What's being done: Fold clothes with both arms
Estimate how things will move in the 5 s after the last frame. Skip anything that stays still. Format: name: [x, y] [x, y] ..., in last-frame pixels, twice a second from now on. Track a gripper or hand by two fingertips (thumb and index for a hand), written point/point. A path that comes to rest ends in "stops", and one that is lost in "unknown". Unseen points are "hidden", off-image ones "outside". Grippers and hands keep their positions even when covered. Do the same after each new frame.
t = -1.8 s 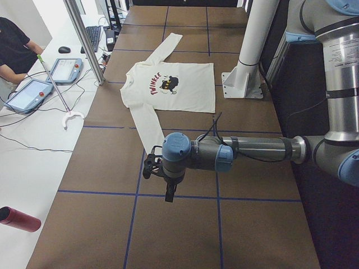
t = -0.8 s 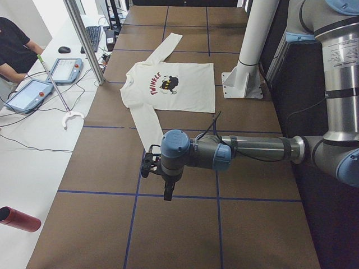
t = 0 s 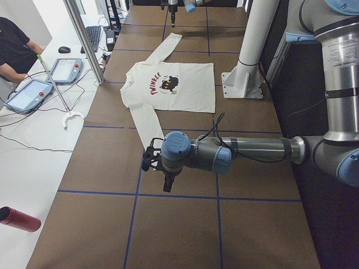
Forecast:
robot's left gripper: [168, 187]/[173, 166] [169, 186]/[173, 166] [169, 186]/[173, 166] [169, 187]/[173, 167] [169, 186]/[173, 166] [167, 185]/[172, 165] [167, 183]/[172, 164] [167, 183]/[172, 163] [167, 173]/[173, 154] [161, 166]/[164, 150] [158, 167]/[160, 155]
robot's right gripper: [173, 27]/[174, 24] [172, 35]/[173, 30] [173, 36]/[174, 33] [173, 34]/[173, 34] [171, 34]/[171, 33] [162, 54]/[162, 54] [156, 85]/[156, 85] [159, 97]/[159, 97] [159, 99]/[161, 97] [153, 82]/[159, 78] [157, 64]/[162, 62]

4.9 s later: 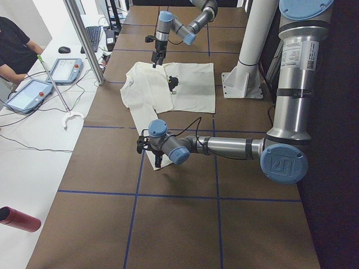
cream long-sleeve shirt: [165, 96] [165, 96] [165, 96] [165, 95] [165, 94] [166, 92] [167, 89] [169, 86] stops
robot's left gripper: [159, 166]/[160, 154] [157, 169]/[159, 158] [157, 172]/[158, 162] [157, 166]/[158, 163] [155, 138]/[155, 138] [165, 84]/[165, 84] [174, 58]/[174, 58] [173, 57]/[172, 57] [171, 60]/[170, 52] [177, 71]/[177, 61] [179, 75]/[178, 66]
robot's right gripper: [155, 66]/[161, 64] [158, 63]/[163, 61] [159, 63]/[164, 61] [159, 62]/[164, 60] [163, 50]/[167, 49] [165, 28]/[167, 26] [168, 23]/[169, 21] [169, 23]/[170, 20] [174, 35]/[176, 32] [194, 55]/[197, 51] [207, 64]/[210, 60]

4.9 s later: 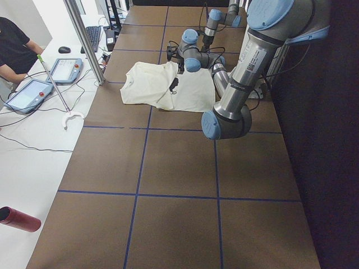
cream long-sleeve shirt: [169, 86] [169, 86] [169, 86] [169, 86] [169, 86] [171, 85] [173, 83] stops
robot's left gripper: [179, 75]/[179, 65] [178, 76]/[178, 67] [179, 79]/[178, 70] [179, 80]/[178, 71] [180, 86]/[179, 76] [191, 94]/[189, 84] [207, 104]/[204, 96] [216, 107]/[213, 99] [220, 107]/[217, 100] [221, 107]/[218, 102] [220, 105]/[220, 105]
robot's right gripper: [206, 63]/[209, 59] [210, 65]/[212, 62] [211, 65]/[213, 63] [212, 65]/[213, 64] [212, 64]/[212, 64] [213, 58]/[213, 58] stops

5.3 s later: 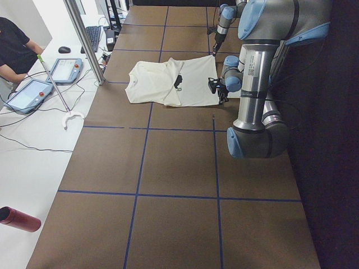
cream long-sleeve shirt: [175, 82] [176, 83] [175, 84] [171, 84] [167, 85] [163, 85] [158, 85] stops
robot's left gripper: [220, 104]/[220, 104] [222, 103]/[222, 103] [223, 100]/[223, 100] [213, 92]/[213, 91] [178, 89]/[178, 88] [151, 98]/[151, 98] [139, 103]/[139, 103] [137, 105]/[137, 104] [139, 105]/[138, 99] [141, 103]/[140, 96] [141, 103]/[140, 96]
robot's right gripper: [214, 56]/[214, 56] [216, 57]/[216, 57] [219, 57]/[219, 57] [210, 51]/[210, 51] [188, 51]/[188, 51] [162, 55]/[162, 55] [151, 57]/[151, 57] [148, 58]/[149, 58] [157, 56]/[161, 54] [176, 58]/[180, 55] [177, 63]/[182, 60]

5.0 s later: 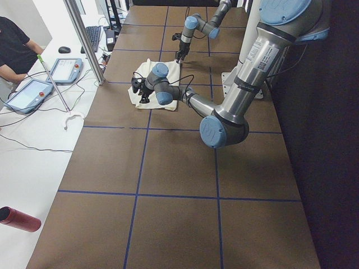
cream long-sleeve shirt: [156, 85] [156, 85] [170, 81] [185, 76] [195, 73] [195, 73] [194, 73] [194, 73] [192, 74] [181, 79] [171, 84]
hand on the left: [27, 75]/[26, 79] [27, 75]/[26, 79] [28, 72]/[28, 76] [29, 69]/[30, 72] [37, 62]/[40, 63] [57, 48]/[62, 45] [59, 47]/[66, 45] [62, 47]/[69, 47] stops
robot's left gripper: [141, 103]/[140, 96] [141, 103]/[140, 96] [141, 102]/[140, 95] [145, 97]/[144, 90] [165, 90]/[162, 82] [189, 94]/[185, 86] [193, 97]/[189, 90] [190, 98]/[187, 93] [184, 96]/[184, 96] [162, 96]/[161, 95] [138, 89]/[138, 89]
robot's right gripper: [177, 63]/[182, 60] [178, 63]/[181, 62] [186, 57]/[186, 57] [218, 49]/[218, 49] [221, 52]/[224, 49] [203, 45]/[209, 42] [197, 46]/[204, 43] [197, 48]/[204, 45] [197, 49]/[204, 46] [197, 49]/[203, 47] [194, 55]/[201, 53]

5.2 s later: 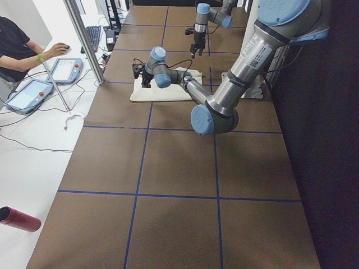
hand on the left: [62, 47]/[69, 46] [54, 42]/[60, 42] [46, 38]/[51, 38] [40, 37]/[45, 38] [37, 40]/[42, 42] [34, 42]/[39, 45] [36, 44]/[40, 46] [36, 48]/[41, 49] [34, 59]/[37, 58] [31, 65]/[32, 66] [27, 70]/[27, 74]
robot's left gripper: [142, 87]/[142, 86] [158, 90]/[157, 83] [161, 89]/[159, 82] [162, 89]/[161, 82] [162, 89]/[161, 81] [162, 88]/[161, 80] [162, 89]/[161, 81] [162, 89]/[160, 81] [176, 89]/[173, 82] [197, 97]/[194, 90] [206, 98]/[202, 92]
robot's right gripper: [193, 58]/[200, 56] [192, 69]/[196, 63] [195, 79]/[194, 71] [195, 73]/[193, 65] [196, 66]/[194, 58] [192, 72]/[195, 65] [191, 74]/[196, 71] [194, 72]/[195, 72] [196, 69]/[197, 69] stops

